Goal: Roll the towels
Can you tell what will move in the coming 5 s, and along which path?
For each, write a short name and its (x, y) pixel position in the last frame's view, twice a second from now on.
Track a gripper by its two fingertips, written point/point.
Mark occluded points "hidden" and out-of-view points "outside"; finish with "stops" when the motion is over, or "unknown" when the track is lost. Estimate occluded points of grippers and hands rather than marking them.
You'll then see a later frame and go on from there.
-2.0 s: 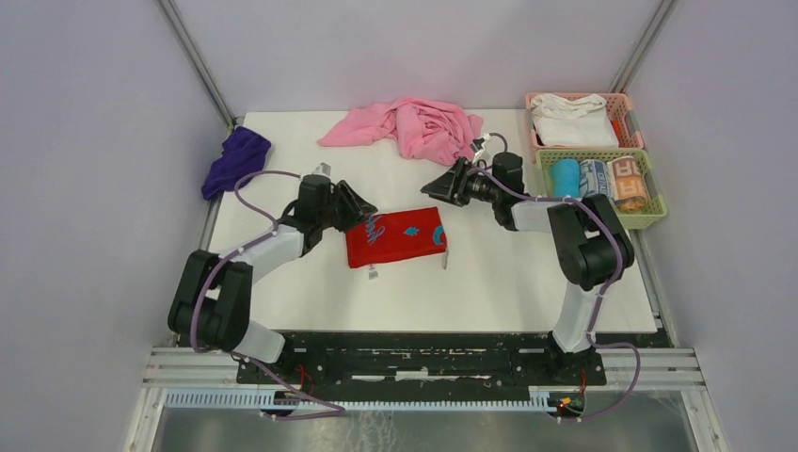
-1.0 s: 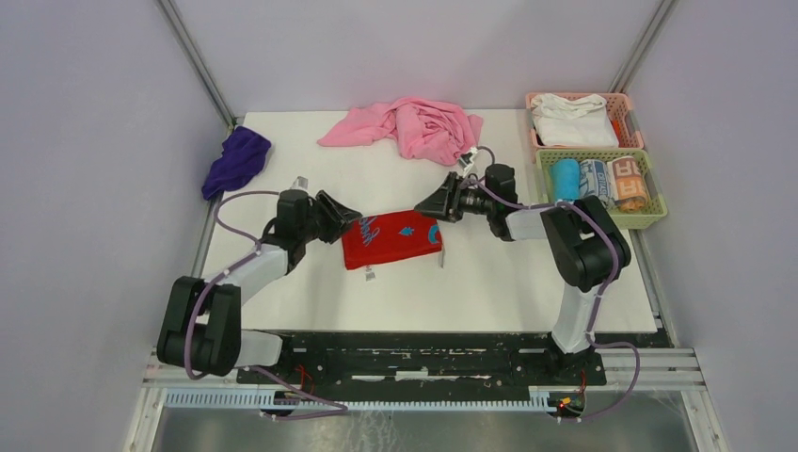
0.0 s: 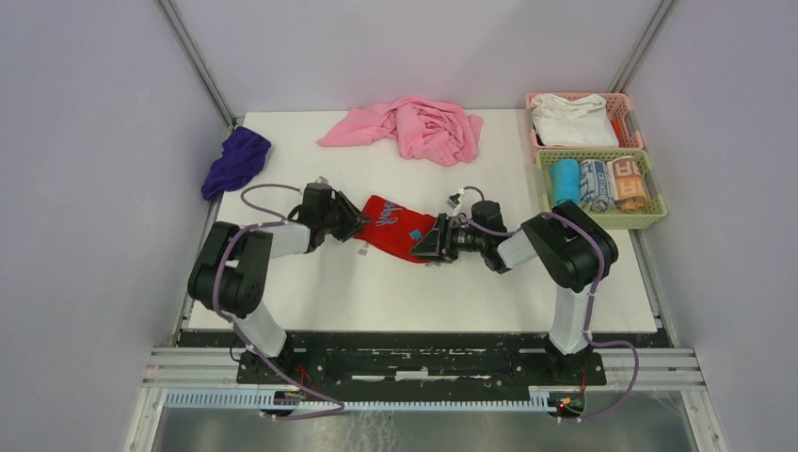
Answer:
robot's left gripper: (361, 228)/(370, 219) (348, 201)/(363, 190) (355, 237)/(372, 227) (368, 213)/(384, 204) (360, 199)/(380, 190) (303, 208)/(325, 187) (314, 248)/(336, 227) (329, 270)/(349, 248) (350, 270)/(368, 248) (361, 260)/(370, 248) (356, 257)/(359, 253)
robot's right gripper: (411, 253)/(418, 257) (408, 214)/(424, 210) (429, 231)/(450, 224) (414, 249)/(435, 244) (401, 264)/(420, 252) (406, 263)/(415, 246) (404, 272)/(408, 259) (406, 270)/(409, 263) (396, 271)/(396, 271) (390, 273)/(390, 273) (390, 274)/(390, 274)

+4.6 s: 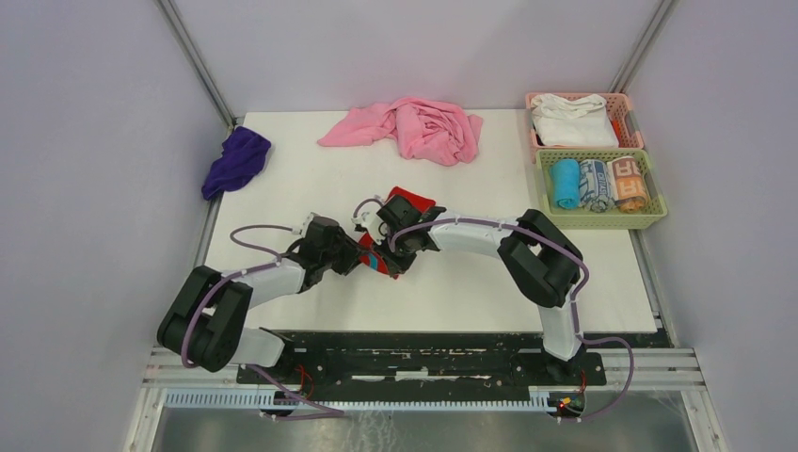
robot's left gripper: (361, 258)/(368, 249) (356, 257)/(357, 255) (341, 256)/(345, 251) (328, 264)/(339, 250) (338, 269)/(350, 250) (351, 259)/(359, 247) (353, 252)/(354, 252) (354, 248)/(354, 248) (354, 248)/(354, 248) (349, 252)/(349, 252) (343, 254)/(343, 254)

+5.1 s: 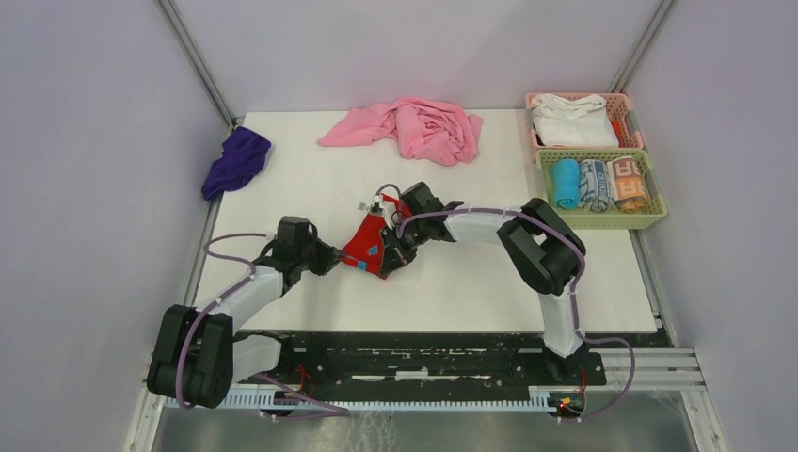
robot's left gripper: (342, 253)/(342, 253) (325, 256)/(334, 240) (330, 270)/(341, 251) (341, 259)/(350, 243) (347, 252)/(347, 250) (347, 252)/(347, 252) (346, 253)/(346, 253) (346, 254)/(346, 253) (332, 257)/(343, 238) (339, 256)/(347, 242) (345, 255)/(350, 246)
robot's right gripper: (381, 274)/(381, 274) (382, 272)/(382, 272) (379, 267)/(379, 267) (378, 266)/(378, 266) (379, 267)/(379, 267) (378, 267)/(386, 258) (375, 280)/(382, 262) (373, 279)/(374, 277) (373, 273)/(373, 273) stops

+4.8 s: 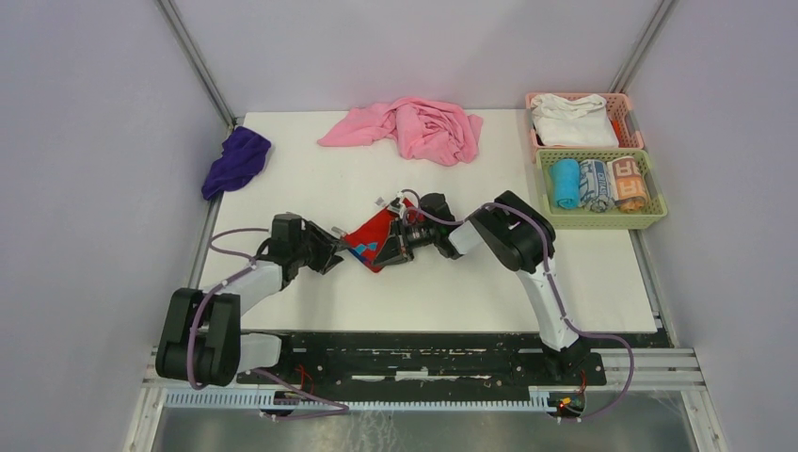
red towel with blue pattern: (382, 236) (384, 237) (386, 237) (389, 235) (392, 232) (394, 231) (395, 230) (387, 245) (382, 258) (387, 256) (389, 254)
robot's left gripper: (342, 256)/(349, 244) (346, 252)/(352, 241) (348, 250)/(354, 239) (352, 247)/(357, 239) (353, 247)/(358, 239) (353, 247)/(358, 239) (353, 247)/(358, 239) (340, 255)/(351, 237) (339, 267)/(352, 249) (349, 274)/(364, 257) (357, 266)/(364, 259)
robot's right gripper: (375, 266)/(375, 266) (378, 270)/(378, 270) (378, 271)/(378, 271) (381, 271)/(386, 270) (379, 269)/(388, 258) (381, 277)/(388, 263) (383, 271)/(387, 262) (378, 280)/(378, 280) (383, 286)/(383, 286) (393, 287)/(393, 287) (394, 286)/(394, 286)

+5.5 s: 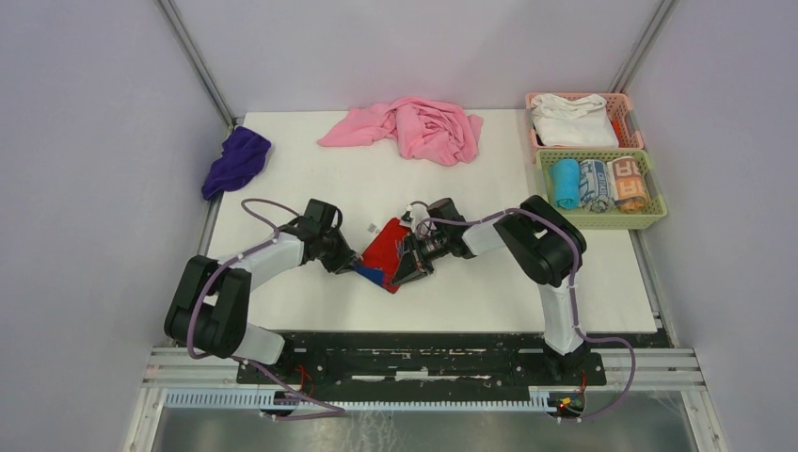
red towel with blue pattern: (390, 253) (392, 251) (393, 250) (395, 250) (398, 248) (401, 246) (402, 247) (401, 252) (411, 247) (417, 248) (419, 248)
robot's left gripper: (355, 266)/(359, 263) (338, 264)/(358, 247) (350, 276)/(364, 261) (363, 269)/(370, 261) (365, 262)/(373, 255) (367, 261)/(374, 254) (367, 261)/(374, 254) (359, 265)/(373, 250) (361, 265)/(375, 250) (374, 256)/(383, 245) (389, 249)/(393, 244)
robot's right gripper: (394, 284)/(394, 284) (399, 281)/(399, 281) (400, 279)/(400, 279) (400, 279)/(400, 279) (405, 276)/(413, 275) (390, 274)/(403, 260) (385, 276)/(394, 264) (387, 273)/(387, 273) (393, 264)/(393, 264) (402, 269)/(402, 269) (404, 268)/(405, 268)

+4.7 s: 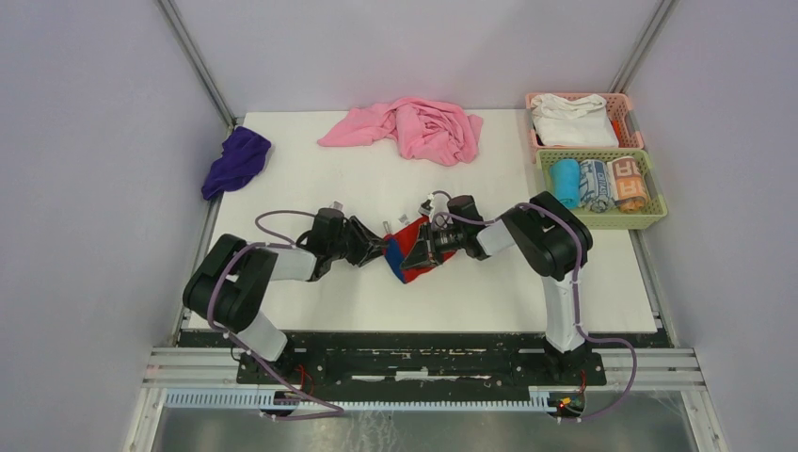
red towel with blue pattern: (419, 248) (419, 248) (395, 255) (393, 255) (389, 255) (377, 261) (375, 263) (375, 260) (379, 257) stops
robot's left gripper: (382, 251)/(388, 243) (388, 248)/(389, 247) (367, 255)/(367, 255) (361, 261)/(361, 261) (359, 259)/(359, 259) (346, 266)/(356, 249) (342, 285)/(355, 263) (351, 277)/(360, 262) (353, 271)/(360, 260) (354, 268)/(361, 257) (356, 267)/(364, 253)
robot's right gripper: (402, 269)/(402, 269) (405, 265)/(409, 265) (389, 278)/(397, 267) (380, 292)/(388, 275) (379, 287)/(385, 274) (378, 287)/(380, 284) (376, 284)/(377, 284) (380, 282)/(381, 283) (383, 261)/(393, 252) (372, 284)/(379, 264) (379, 283)/(383, 267)

